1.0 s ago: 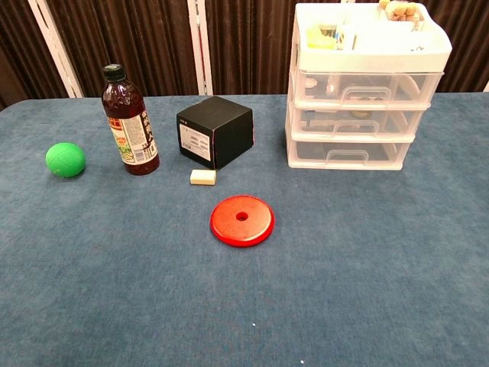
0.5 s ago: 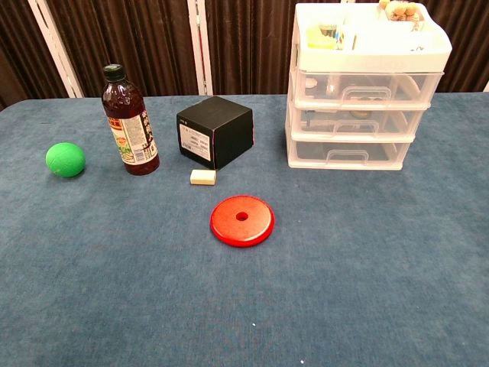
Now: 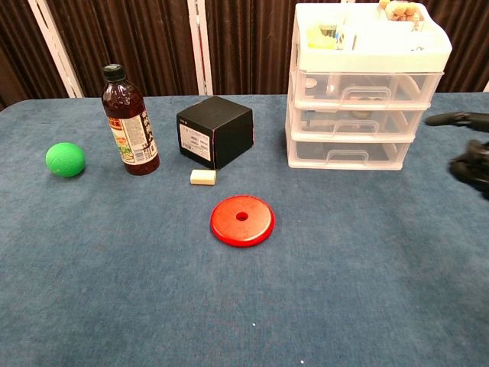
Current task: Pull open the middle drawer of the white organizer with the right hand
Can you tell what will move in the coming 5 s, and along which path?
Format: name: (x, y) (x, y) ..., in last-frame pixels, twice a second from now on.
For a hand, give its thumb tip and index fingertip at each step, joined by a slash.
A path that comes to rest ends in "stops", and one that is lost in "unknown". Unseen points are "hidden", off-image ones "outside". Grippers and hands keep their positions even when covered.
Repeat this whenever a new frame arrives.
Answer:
white drawer organizer: (359, 92) (359, 92) (359, 92) (355, 92) (350, 94) stops
clear plastic middle drawer: (353, 115) (353, 115) (353, 115) (349, 114) (344, 117) (342, 126) (342, 128) (342, 128) (342, 128) (342, 130) (341, 137)
right robot hand: (452, 164)/(426, 121) (368, 152)/(353, 138) (354, 136)/(346, 132) (344, 130)/(330, 131) (337, 135)/(320, 136) (332, 151)/(315, 147) (349, 154)/(332, 135) (389, 144)/(365, 113) (398, 141)/(372, 118) (388, 146)/(364, 138) (389, 156)/(362, 151)

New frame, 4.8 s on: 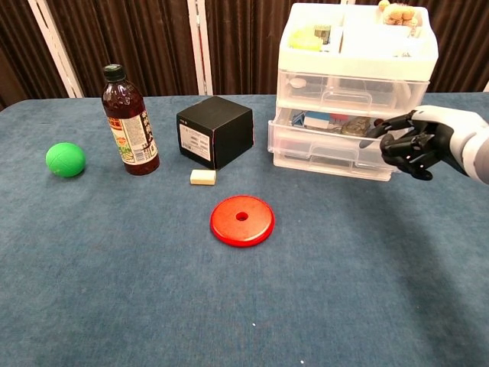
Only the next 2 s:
clear plastic middle drawer: (341, 133) (341, 144) (342, 151) stops
right robot hand: (385, 150)/(361, 146) (394, 164)/(364, 159) (399, 172)/(377, 128) (431, 167)/(429, 74) outside

